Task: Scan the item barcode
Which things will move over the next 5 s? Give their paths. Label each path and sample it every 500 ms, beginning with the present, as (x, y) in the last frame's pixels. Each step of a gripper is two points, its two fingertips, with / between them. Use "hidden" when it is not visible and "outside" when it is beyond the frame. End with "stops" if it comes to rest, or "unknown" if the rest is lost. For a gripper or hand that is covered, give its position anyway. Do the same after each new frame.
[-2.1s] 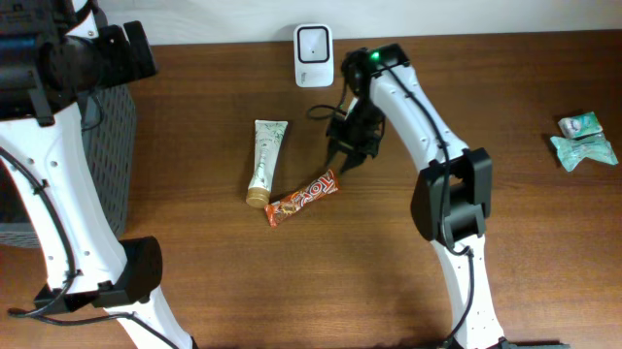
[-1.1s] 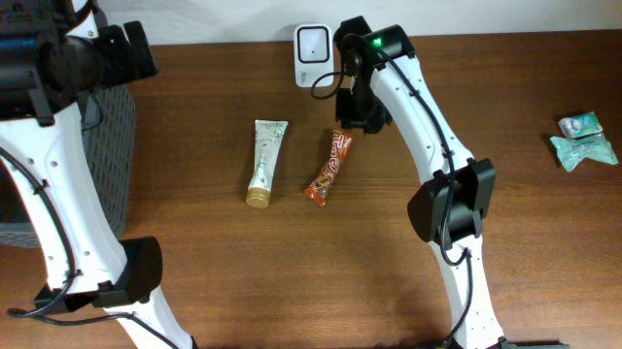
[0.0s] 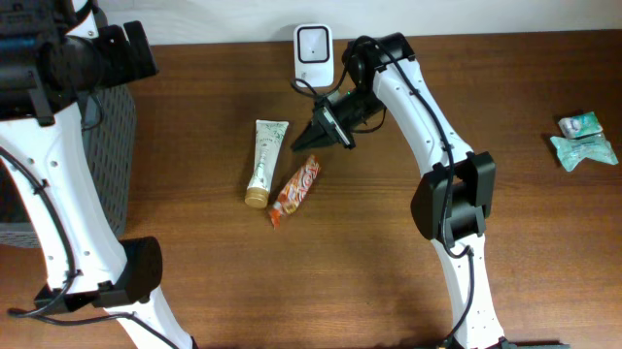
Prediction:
red-orange snack bar: (295, 191) (293, 194) (293, 189) (299, 116) (312, 73) (447, 121) (591, 178) (592, 183) stops
white tube with gold cap: (265, 163) (265, 163) (265, 163) (265, 163) (265, 163) (265, 163) (265, 163) (265, 163) (265, 163) (272, 145) (298, 87)
right gripper: (295, 150)/(292, 147) (319, 172)/(300, 159) (308, 177)/(297, 171) (312, 101)/(302, 97) (318, 68)/(311, 63) (464, 117)/(458, 110) (608, 172)/(603, 163) (417, 139)/(406, 130) (298, 140)/(283, 133) (278, 151)/(262, 148) (307, 94)/(290, 94)

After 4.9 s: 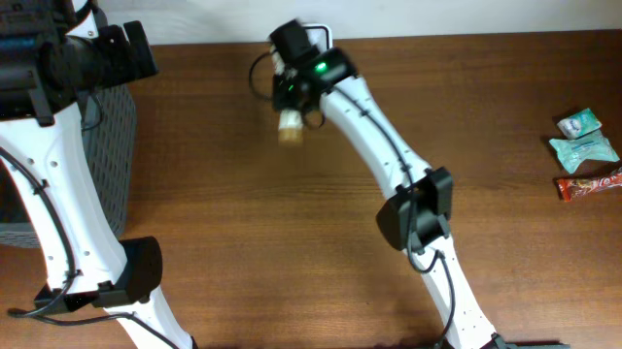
red-orange snack bar: (593, 185) (593, 185) (593, 188) (594, 190) (593, 216) hidden hidden (593, 216) stops
white tube with gold cap: (290, 96) (323, 63) (438, 108) (554, 154) (600, 172) stops
left gripper: (66, 60)/(146, 56) (66, 60)/(146, 56) (66, 60)/(146, 56) (66, 60)/(146, 56) (66, 60)/(146, 56) (66, 60)/(146, 56) (66, 60)/(146, 56) (66, 60)/(146, 56) (66, 60)/(146, 56) (66, 60)/(146, 56) (92, 76)/(170, 71)
right gripper: (298, 101)/(281, 101) (332, 74)/(315, 75) (448, 111)/(436, 119) (563, 148)/(557, 163) (589, 108)/(613, 121) (507, 194)/(577, 204) (489, 221)/(564, 233) (430, 210)/(486, 206) (434, 208)/(491, 206) stops

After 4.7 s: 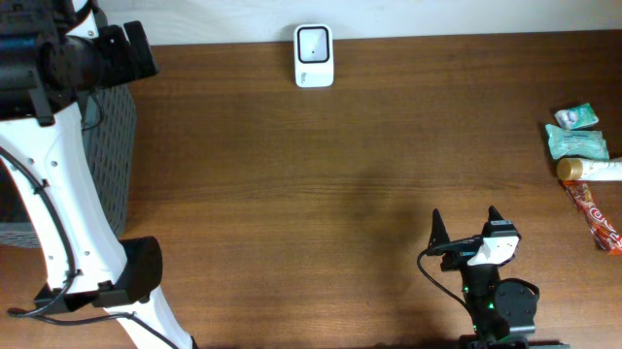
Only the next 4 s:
left gripper: (66, 60)/(146, 56) (115, 89)/(192, 84) (156, 162)/(225, 159) (165, 208)/(224, 209) (158, 216)/(215, 215) (151, 220)/(209, 217) stops

